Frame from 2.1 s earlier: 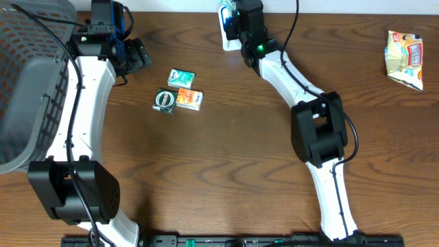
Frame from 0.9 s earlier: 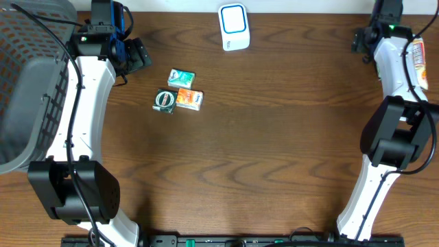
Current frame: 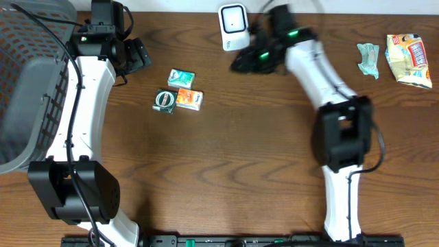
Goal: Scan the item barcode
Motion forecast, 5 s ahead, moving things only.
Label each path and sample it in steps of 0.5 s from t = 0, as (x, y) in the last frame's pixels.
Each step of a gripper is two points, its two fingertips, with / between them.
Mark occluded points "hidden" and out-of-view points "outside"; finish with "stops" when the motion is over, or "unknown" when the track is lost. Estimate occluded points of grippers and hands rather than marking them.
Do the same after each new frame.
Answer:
orange tissue pack: (189, 99) (192, 99) (200, 99) (223, 95) (223, 95) (223, 89) (223, 86) (221, 86) (224, 84) (245, 67) (256, 56)
right gripper: (233, 64)/(241, 69) (211, 80)/(216, 91) (201, 92)/(207, 105) (228, 91)/(246, 92) (222, 88)/(223, 104) (226, 82)/(226, 94) (227, 78)/(230, 86) (221, 81)/(225, 89) (224, 83)/(226, 88) (245, 69)/(246, 72) (257, 58)/(258, 62)

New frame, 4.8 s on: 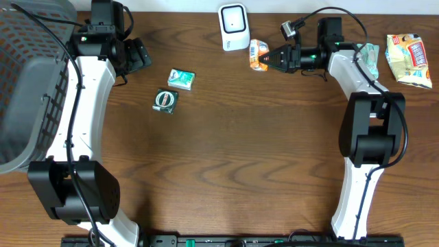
orange tissue pack: (259, 55) (253, 57) (252, 39) (250, 16) (250, 2) hidden hidden hidden hidden (384, 43) (384, 43)
right gripper: (259, 58)/(260, 61) (253, 59)/(254, 62) (252, 42)/(254, 44) (250, 21)/(255, 21) (246, 8)/(252, 7) (237, 9)/(243, 7) (251, 10)/(257, 8) (340, 19)/(351, 18) (349, 45)/(374, 45) (268, 50)/(285, 57) (200, 61)/(210, 72)

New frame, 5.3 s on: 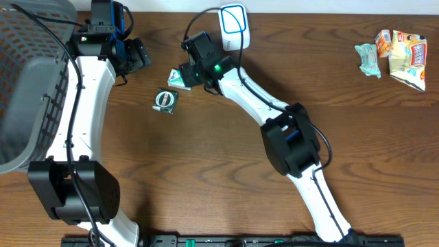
teal tissue pack: (181, 79) (204, 82) (229, 81) (229, 81) (229, 81) (229, 81) (234, 82) (239, 79) (252, 63) (253, 63) (239, 48)
right gripper: (183, 71)/(188, 85) (202, 76)/(209, 88) (219, 73)/(240, 71) (221, 74)/(240, 78) (222, 75)/(241, 86) (224, 75)/(241, 94) (234, 77)/(241, 91) (243, 76)/(243, 84) (253, 67)/(254, 71) (253, 67)/(254, 71) (238, 53)/(242, 53)

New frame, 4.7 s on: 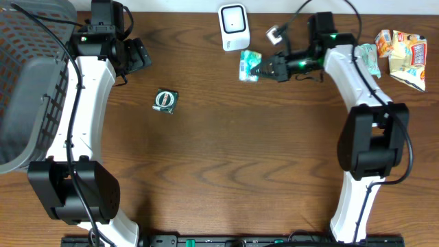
teal tissue pack: (250, 66) (233, 39) hidden hidden hidden hidden hidden (385, 66) stops
right gripper: (250, 69)/(252, 73) (232, 45)/(238, 44) (230, 29)/(236, 27) (229, 14)/(235, 12) (291, 15)/(297, 14) (375, 23)/(381, 23) (379, 53)/(400, 55) (367, 56)/(388, 60) (264, 27)/(272, 38) (200, 70)/(212, 79) (171, 91)/(181, 105)

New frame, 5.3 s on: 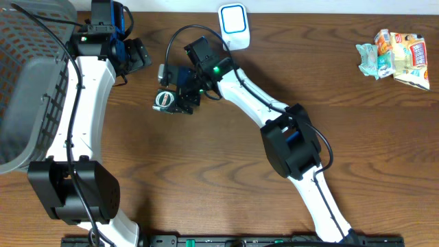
dark green box with white ring: (165, 101) (165, 101) (178, 100) (208, 98) (239, 96) (257, 95) (257, 95) (258, 95) (251, 95) (246, 84) (247, 77)
right gripper: (169, 90)/(175, 111) (166, 91)/(170, 112) (176, 91)/(180, 109) (205, 89)/(213, 103) (234, 86)/(245, 96) (247, 85)/(264, 87) (241, 86)/(270, 85) (246, 90)/(274, 94) (241, 89)/(255, 92) (239, 74)/(246, 79) (241, 65)/(246, 71)

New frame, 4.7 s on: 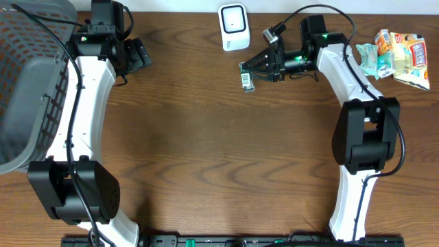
dark green box with white ring: (247, 78) (246, 77) (249, 87) (248, 94) (247, 94) (248, 93) (246, 93) (246, 93) (244, 94) (242, 96) (235, 79)
right gripper: (241, 66)/(246, 71) (241, 65)/(246, 71) (241, 78)/(249, 82) (237, 90)/(251, 89) (234, 97)/(253, 88) (235, 94)/(257, 86) (228, 87)/(259, 85) (226, 83)/(263, 96) (229, 85)/(260, 101) (232, 89)/(255, 103) (235, 69)/(244, 89)

